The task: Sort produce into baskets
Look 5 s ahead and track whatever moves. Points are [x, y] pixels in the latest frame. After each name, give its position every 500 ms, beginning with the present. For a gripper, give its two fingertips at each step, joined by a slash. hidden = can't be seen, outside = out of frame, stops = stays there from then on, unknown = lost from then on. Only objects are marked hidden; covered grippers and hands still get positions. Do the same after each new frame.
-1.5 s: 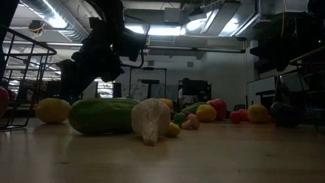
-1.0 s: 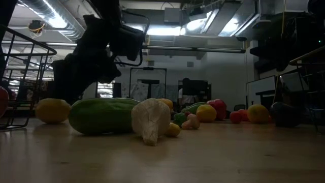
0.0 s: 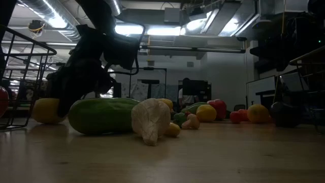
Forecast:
yellow lemon: [49, 111] [59, 75] [70, 40] [4, 10] [0, 48] [4, 55] [3, 72] stops
robot's left gripper: [53, 115]/[61, 116] [74, 99]/[81, 96] [72, 49]/[78, 35] outside outside [2, 66]/outside [0, 60]/outside [6, 26]/outside [69, 13]/outside [91, 21]/outside [96, 25]/outside
robot's right gripper: [252, 53]/[252, 53] [252, 54]/[252, 54] [252, 53]/[252, 53] [252, 53]/[252, 53] [252, 53]/[252, 53] [252, 54]/[252, 54] [252, 53]/[252, 53] [252, 53]/[252, 53] [252, 53]/[252, 53] [253, 47]/[253, 47] [255, 41]/[253, 47]

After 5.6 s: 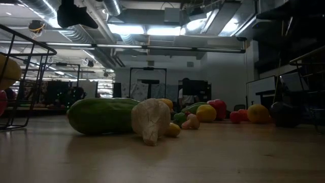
red pepper: [246, 115] [246, 115] [246, 115] [246, 115] [246, 115] [246, 115] [246, 115] [246, 115] [244, 115] [241, 112] [262, 73]
robot's left gripper: [98, 27]/[101, 2] [114, 26]/[118, 5] [137, 35]/[142, 20] [147, 32]/[152, 17] [147, 33]/[153, 18] [147, 33]/[153, 18] [147, 33]/[152, 18] [147, 33]/[152, 18] [147, 33]/[152, 18] [147, 30]/[151, 13] [147, 30]/[152, 13]
robot's right gripper: [258, 17]/[256, 37] [253, 29]/[260, 41] [243, 55]/[255, 61] [245, 93]/[257, 96] [242, 107]/[255, 107] [242, 106]/[255, 107] [241, 109]/[257, 110] [241, 116]/[255, 116] [242, 116]/[249, 116] [237, 109]/[245, 110] [230, 72]/[235, 78]

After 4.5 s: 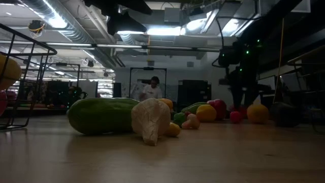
red pepper: [241, 112] [262, 73] [284, 34] [297, 10] hidden hidden hidden hidden hidden hidden hidden
robot's left gripper: [147, 30]/[151, 13] [147, 30]/[152, 13] [147, 30]/[152, 13] [147, 30]/[151, 14] [146, 32]/[150, 16] [144, 34]/[149, 18] [144, 34]/[149, 18] [144, 34]/[149, 18] [144, 34]/[149, 18] [144, 34]/[149, 18] [140, 40]/[144, 26]
robot's right gripper: [237, 109]/[245, 110] [230, 72]/[235, 78] [253, 20]/[254, 34] outside outside outside outside outside outside outside outside/[181, 22]

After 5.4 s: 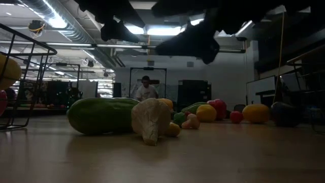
white garlic bulb: [151, 120] [151, 120] [151, 120] [155, 120] [161, 97] [177, 40] hidden hidden hidden hidden hidden
robot's left gripper: [140, 41]/[144, 27] [140, 41]/[144, 27] [140, 41]/[144, 27] [138, 44]/[141, 31] [137, 45]/[141, 32] [137, 45]/[141, 32] [143, 61]/[149, 50] [157, 74]/[164, 65] [156, 79]/[164, 71] stops
robot's right gripper: [149, 12]/[153, 49] [124, 85]/[140, 94] [135, 104]/[150, 108] [140, 124]/[153, 121] [137, 111]/[145, 112] [162, 43]/[164, 56] outside outside outside outside outside

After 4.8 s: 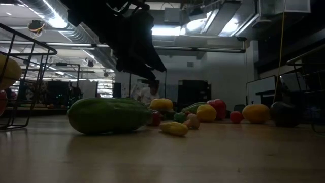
small dark red pepper: [153, 118] [153, 118] [151, 118] [150, 118] hidden hidden hidden [219, 5] hidden hidden hidden
robot's left gripper: [156, 79]/[164, 71] [155, 93]/[163, 88] [150, 117]/[156, 119] [149, 121]/[153, 123] [150, 120]/[153, 121] [173, 100]/[178, 97] [213, 39]/[215, 27] [224, 6]/outside outside stops
robot's right gripper: outside outside outside outside outside outside/[275, 13] outside outside outside outside outside

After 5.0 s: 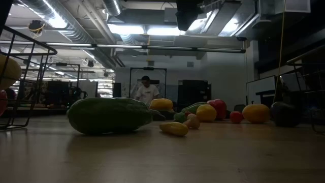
robot's left gripper: outside outside outside outside [228, 8]/outside [221, 21]/outside [217, 27]/[218, 3] [200, 57]/[201, 47] [185, 110]/[188, 110] [179, 120]/[182, 122] [180, 120]/[182, 121]

